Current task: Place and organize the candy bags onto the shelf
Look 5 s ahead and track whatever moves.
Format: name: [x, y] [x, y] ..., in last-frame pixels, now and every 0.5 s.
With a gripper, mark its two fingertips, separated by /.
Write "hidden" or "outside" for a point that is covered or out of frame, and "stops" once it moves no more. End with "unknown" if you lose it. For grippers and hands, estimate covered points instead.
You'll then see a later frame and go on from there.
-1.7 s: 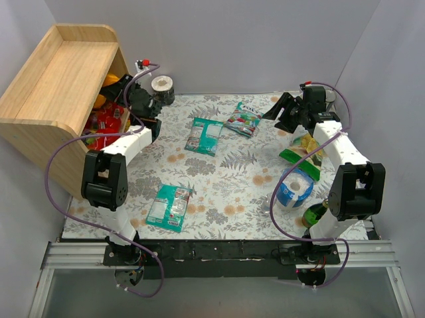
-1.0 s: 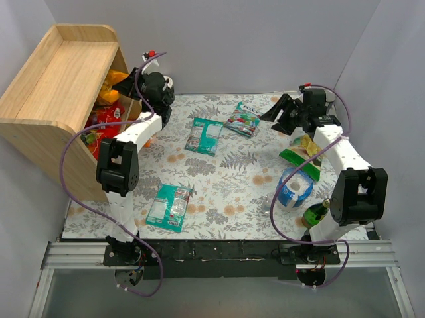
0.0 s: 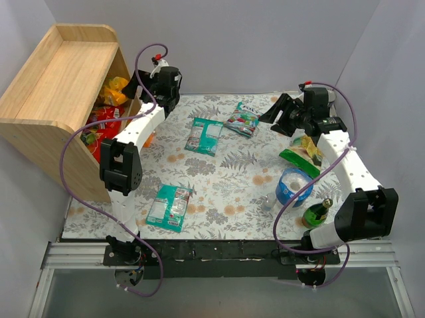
robot's left gripper: [122, 91]/[141, 95] [130, 90]/[152, 94] [124, 93]/[149, 90] [110, 97]/[132, 89] [114, 104]/[125, 100] [111, 101]/[124, 98] [116, 103]/[124, 101] [119, 105]/[132, 102] [119, 85]/[139, 81] [114, 91]/[127, 88] [109, 98]/[120, 94]

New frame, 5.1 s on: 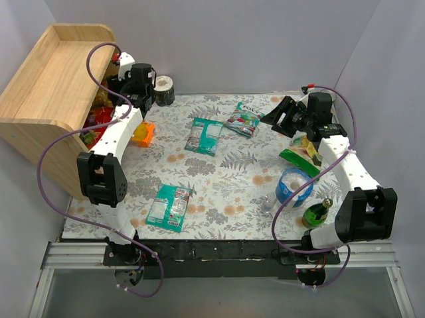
teal Fox's candy bag: [169, 207] [169, 207] [169, 207] [169, 207] [169, 207] [169, 207] [169, 207] [166, 213] [168, 212] [191, 187] [207, 170]
robot's left gripper: [108, 97]/[119, 93] [106, 94]/[119, 90] [121, 87]/[143, 83] [145, 88]/[170, 86] [162, 153]/[186, 149] [151, 165]/[175, 156] [151, 164]/[176, 155] [151, 159]/[176, 151] [151, 160]/[177, 152] [164, 165]/[188, 158] [178, 178]/[200, 172]
robot's right gripper: [262, 119]/[272, 127] [262, 121]/[272, 128] [262, 122]/[274, 131] [259, 123]/[271, 131] [237, 128]/[251, 132] [198, 176]/[209, 173] [183, 181]/[190, 176] [173, 195]/[177, 191] [176, 195]/[176, 195] [219, 149]/[219, 149] [217, 156]/[228, 157]

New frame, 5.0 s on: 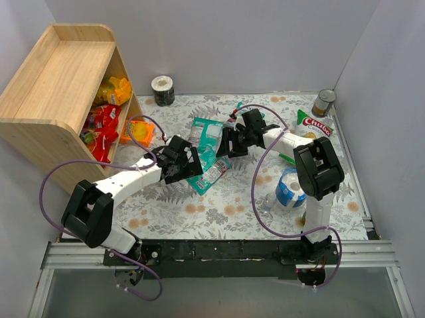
teal Fox's candy bag: [207, 170] [206, 171] [203, 170] [205, 167] [205, 172] [203, 165] [202, 160] [201, 153] [202, 136] [203, 121] [201, 110]
robot's left gripper: [178, 179]/[200, 173] [182, 184]/[203, 177] [182, 183]/[202, 176] [183, 183]/[202, 175] [188, 179]/[204, 167] [186, 181]/[202, 167] [190, 171]/[204, 160] [190, 165]/[205, 153] [194, 132]/[204, 124] [197, 118]/[201, 116] [195, 109]/[198, 108]
robot's right gripper: [217, 156]/[228, 156] [213, 163]/[223, 161] [213, 165]/[213, 165] [216, 159]/[216, 159] [216, 165]/[216, 165] [214, 154]/[214, 154] [214, 157]/[214, 157] [214, 152]/[214, 152] [212, 126]/[212, 126] [215, 117]/[215, 117] [216, 107]/[219, 113]

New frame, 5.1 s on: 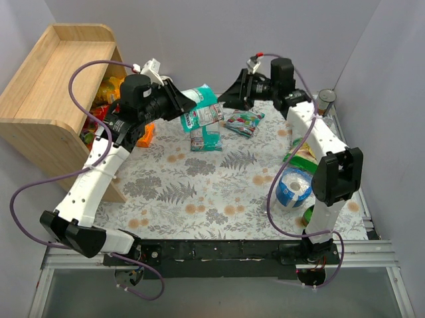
teal Fox's candy bag: [200, 108] hidden hidden [63, 48] [58, 66] [49, 82] [47, 91] [58, 91] [65, 89] [66, 89] [73, 95]
robot's left gripper: [193, 105]/[196, 103] [154, 77]/[158, 75] [97, 58]/[101, 56] [70, 51]/[75, 49] [61, 65]/[65, 64] [53, 84]/[58, 83] [54, 95]/[58, 93] [54, 95]/[62, 91] [56, 96]/[78, 86] [61, 90]/[88, 77] [67, 84]/[97, 69]
robot's right gripper: [218, 99]/[223, 105] [237, 110]/[249, 114] [238, 113]/[250, 116] [237, 113]/[249, 116] [237, 114]/[248, 117] [236, 116]/[248, 120] [235, 119]/[246, 122] stops

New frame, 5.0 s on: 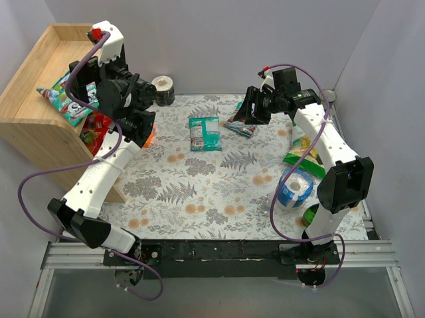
teal Fox's candy bag: [73, 95] [74, 95] [74, 95] [74, 95] [74, 95] [74, 95] [70, 97] [56, 106] stops
robot's left gripper: [67, 84]/[97, 69] [108, 75]/[140, 63] [158, 62]/[198, 59] [140, 57]/[173, 55] [95, 66]/[122, 54] [67, 73]/[87, 60] [53, 87]/[71, 72] [32, 103]/[49, 86] [18, 81]/[43, 56] [127, 55]/[155, 46] [182, 96]/[206, 93]
robot's right gripper: [234, 119]/[245, 122] [234, 121]/[244, 125] [234, 121]/[244, 124] [234, 120]/[244, 124] [235, 120]/[244, 123] [235, 121]/[243, 124] [236, 121]/[243, 124] [235, 121]/[243, 124] [233, 119]/[242, 122] [229, 124]/[243, 128] [225, 134]/[238, 138]

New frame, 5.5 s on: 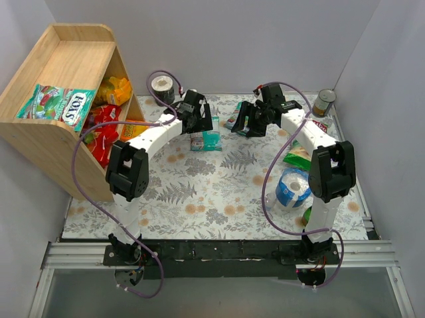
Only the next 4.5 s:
teal Fox's candy bag: [205, 134] [205, 134] [205, 134] [206, 135] [208, 127] [210, 105] [194, 72] [160, 46] [97, 35] [69, 42]
robot's left gripper: [186, 132]/[207, 128] [179, 142]/[197, 135] [193, 138]/[200, 135] [197, 136]/[199, 136] [200, 129]/[201, 128] [206, 105]/[208, 105] [188, 72]/[190, 71] [157, 49]/[160, 48] [94, 42]/[96, 40] [65, 56]/[66, 53]
robot's right gripper: [232, 131]/[245, 136] [235, 133]/[248, 138] [235, 133]/[247, 138] [229, 140]/[241, 144] [229, 138]/[240, 142] [235, 118]/[247, 123] [242, 105]/[253, 110] [242, 111]/[253, 116] [242, 115]/[254, 120] [241, 115]/[253, 120]

